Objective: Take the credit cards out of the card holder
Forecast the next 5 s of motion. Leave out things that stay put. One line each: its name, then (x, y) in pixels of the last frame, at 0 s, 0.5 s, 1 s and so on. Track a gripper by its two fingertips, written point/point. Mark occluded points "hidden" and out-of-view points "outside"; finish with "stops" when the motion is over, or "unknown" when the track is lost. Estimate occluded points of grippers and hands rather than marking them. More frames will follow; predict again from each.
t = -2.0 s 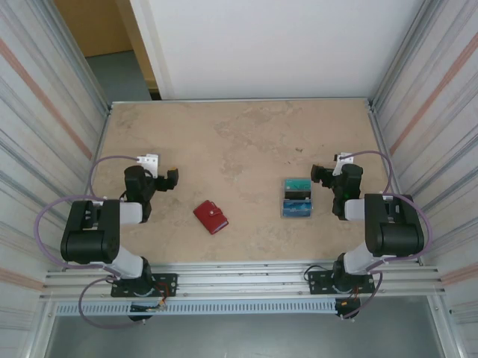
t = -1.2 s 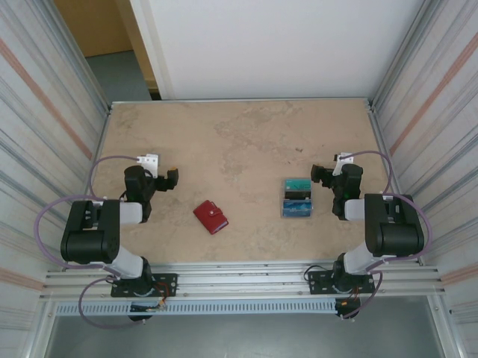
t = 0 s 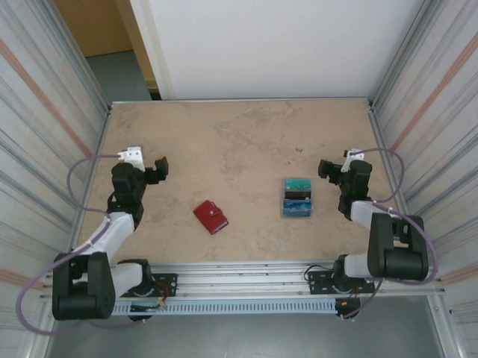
red card holder: (211, 217) (211, 217) (211, 217) (211, 217) (211, 217) (219, 216) (221, 216) (221, 215) (226, 207) (238, 197) (241, 197)
robot's left gripper: (133, 158)/(159, 155) (155, 177)/(180, 171) (176, 205)/(200, 200) (185, 209)/(209, 203) (195, 220)/(217, 213) (209, 211)/(232, 209) (211, 214)/(236, 218) (216, 213)/(232, 216) (219, 205)/(234, 208) (232, 199)/(245, 205) (237, 198)/(250, 205)
robot's right gripper: (327, 160)/(351, 165) (330, 166)/(355, 176) (311, 192)/(329, 203) (306, 200)/(322, 212) (305, 202)/(321, 213) (304, 203)/(321, 215) (304, 203)/(321, 215) (305, 201)/(323, 212) (289, 192)/(307, 201) (251, 186)/(267, 191) (238, 186)/(250, 190)

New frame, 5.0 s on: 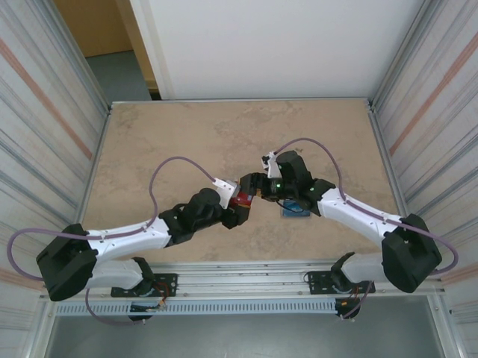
red card holder: (241, 197) (242, 196) (252, 189) (249, 190) (246, 192) (243, 193) (241, 198) (233, 193) stops
robot's left gripper: (237, 198)/(250, 205) (232, 194)/(253, 205) (215, 181)/(232, 186) (230, 194)/(239, 199) (239, 196)/(242, 201) (240, 200)/(242, 201) (238, 206)/(240, 207) (229, 199)/(231, 200) (227, 198)/(229, 199) (228, 197)/(231, 198) (230, 196)/(233, 197)
robot's right gripper: (238, 186)/(250, 190) (242, 187)/(245, 188) (255, 178)/(258, 179) (250, 179)/(251, 180) (246, 179)/(247, 180) (245, 182)/(246, 182) (244, 181)/(255, 183) (252, 182)/(266, 183) (246, 192)/(257, 192) (238, 194)/(248, 193) (235, 190)/(243, 189)

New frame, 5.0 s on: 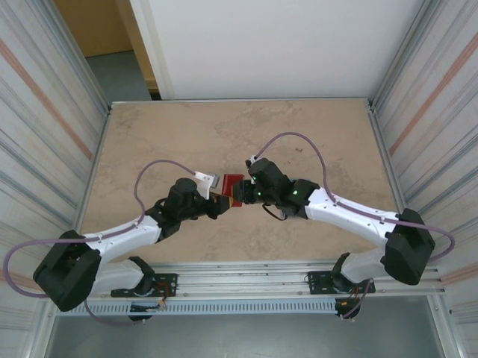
robot's right gripper: (235, 189)/(243, 189) (233, 190)/(242, 190) (234, 190)/(242, 190) (236, 190)/(240, 191) (239, 190)/(241, 190) (240, 189)/(241, 189) (241, 188)/(241, 188) (251, 187)/(251, 187) (259, 183)/(265, 183) (252, 181)/(261, 182) (260, 178)/(267, 176)

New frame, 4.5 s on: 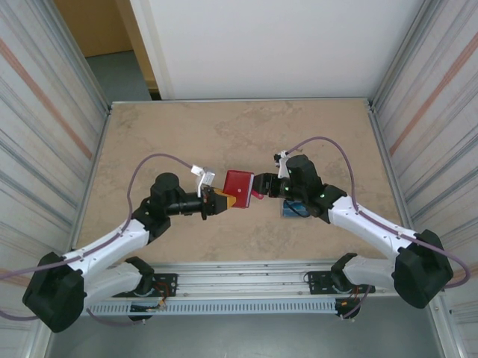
robot's right gripper: (252, 181)/(262, 182) (260, 177)/(267, 176) (257, 188)/(262, 182) (246, 196)/(249, 191) (251, 189)/(253, 186) (252, 194)/(255, 184) (247, 194)/(249, 187) (248, 191)/(249, 188) (249, 187)/(251, 184) (244, 190)/(245, 187) (249, 189)/(249, 189)

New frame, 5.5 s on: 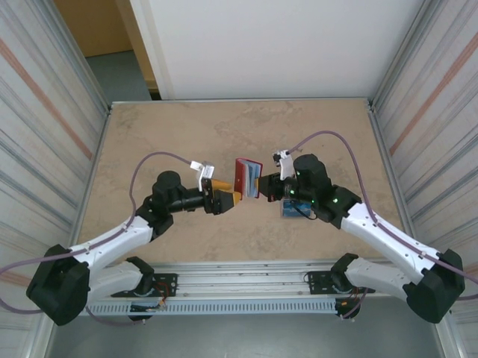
robot's left gripper: (231, 184)/(241, 193) (235, 182)/(247, 189) (239, 182)/(252, 190) (240, 184)/(252, 191) (238, 183)/(251, 190) (238, 184)/(253, 192) (240, 182)/(255, 191) (239, 183)/(252, 189) (238, 184)/(248, 189) (238, 184)/(242, 186) (238, 188)/(240, 188)
robot's right gripper: (256, 181)/(257, 181) (255, 183)/(256, 183) (255, 181)/(256, 181) (255, 183)/(256, 183) (256, 182)/(257, 182) (255, 182)/(256, 181) (255, 182)/(256, 182) (257, 180)/(258, 180) (258, 180)/(259, 180) (259, 180)/(260, 180) (262, 181)/(267, 181)

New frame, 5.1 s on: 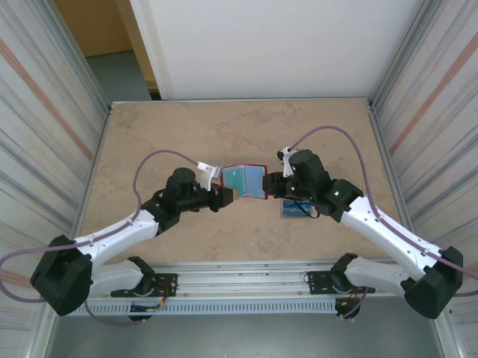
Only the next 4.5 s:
red card holder: (244, 181) (242, 192) (238, 204) (240, 209) (243, 215) stops
robot's left gripper: (236, 189)/(238, 190) (232, 201)/(234, 201) (227, 211)/(229, 211) (229, 223)/(231, 223) (234, 223)/(235, 223) (230, 219)/(236, 218) (220, 218)/(233, 216) (216, 220)/(232, 218) (215, 220)/(233, 217) (205, 213)/(227, 209)
robot's right gripper: (263, 180)/(269, 180) (262, 185)/(275, 184) (265, 186)/(281, 186) (267, 184)/(286, 184) (273, 184)/(294, 186) (283, 186)/(306, 190) (289, 191)/(310, 196) (296, 196)/(313, 202) (299, 201)/(316, 208) (300, 203)/(315, 212)

